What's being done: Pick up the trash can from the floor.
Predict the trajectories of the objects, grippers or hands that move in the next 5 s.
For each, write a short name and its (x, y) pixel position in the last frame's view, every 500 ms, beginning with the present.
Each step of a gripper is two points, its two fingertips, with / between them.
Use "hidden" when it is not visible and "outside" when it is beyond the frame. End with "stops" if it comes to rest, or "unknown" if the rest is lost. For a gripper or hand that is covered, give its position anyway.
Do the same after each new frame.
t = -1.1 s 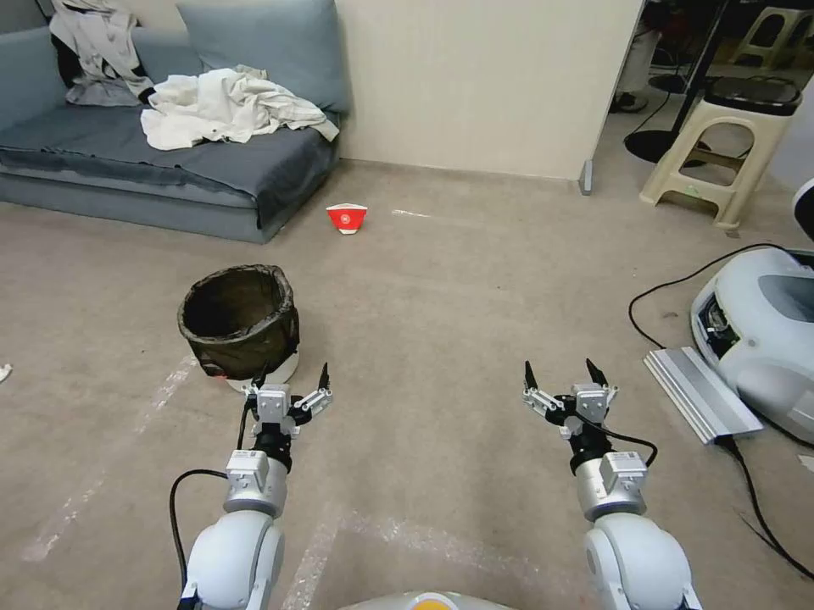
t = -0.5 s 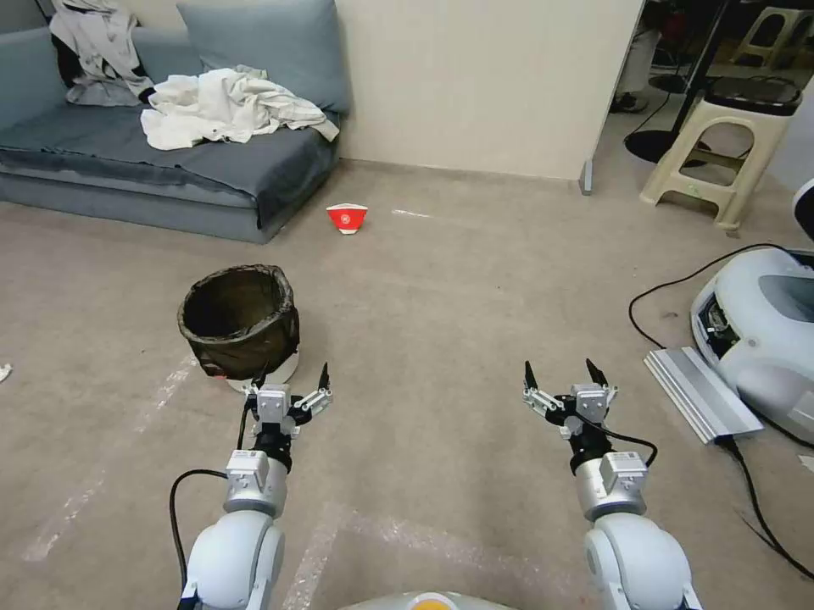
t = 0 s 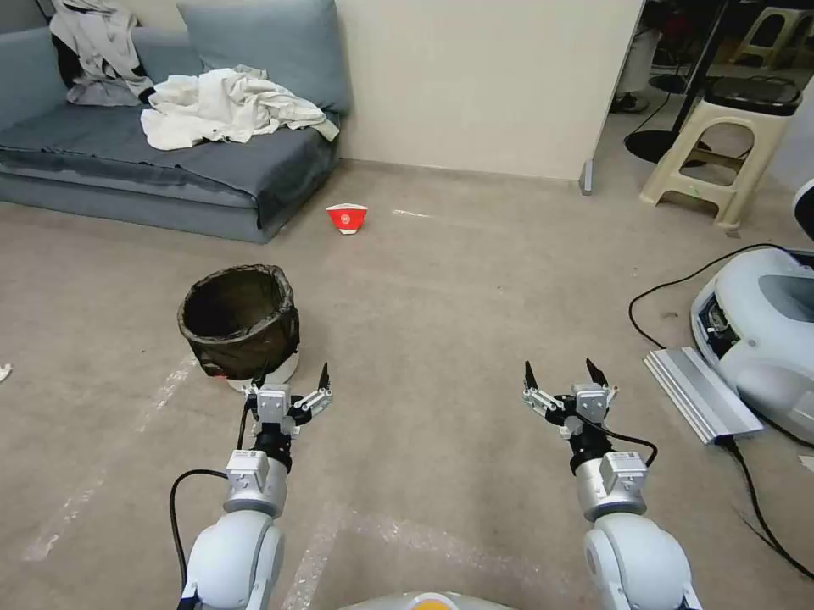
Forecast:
trash can with black liner: (242, 327) (242, 327) (242, 327) (242, 327) (245, 326) (249, 325) (295, 314) (352, 302) (352, 314) (347, 355) (342, 392)
robot's left gripper: (270, 360)/(328, 363) (270, 360)/(328, 363) (254, 350)/(317, 353) (180, 328)/(264, 327) (187, 353)/(265, 350) stops
robot's right gripper: (587, 356)/(527, 358) (587, 356)/(527, 358) (592, 346)/(527, 347) (613, 329)/(538, 327) (601, 350)/(531, 347) (601, 344)/(531, 341) stops

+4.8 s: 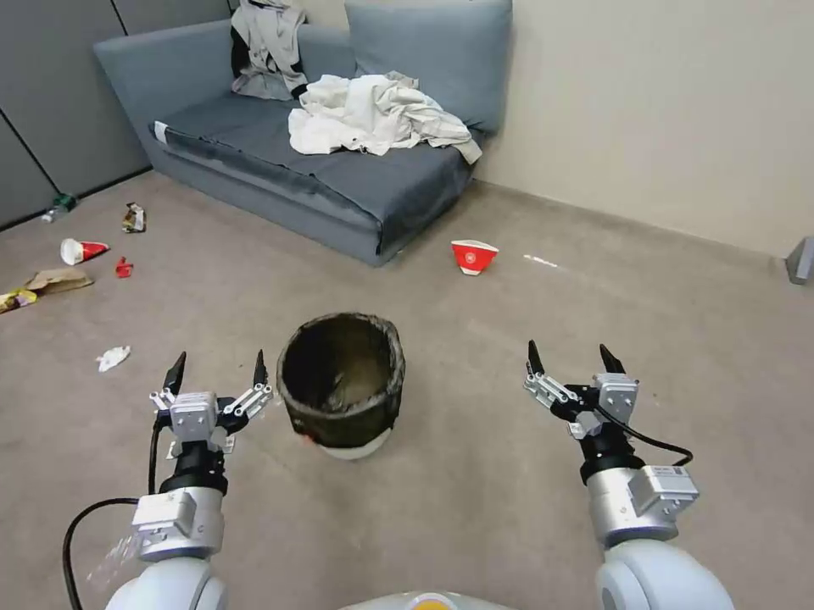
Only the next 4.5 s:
trash can with black liner: (342, 384) (341, 405) (341, 405) (341, 405) (341, 405) (341, 405) (346, 399) (345, 381) (345, 370) (345, 367)
robot's left gripper: (185, 353)/(263, 350) (185, 354)/(263, 350) (224, 376)/(285, 370) (248, 379)/(299, 373) (260, 395)/(302, 389) (280, 393)/(297, 390) (288, 382)/(289, 382) (281, 367)/(283, 367) (272, 353)/(274, 353) (276, 353)/(277, 352)

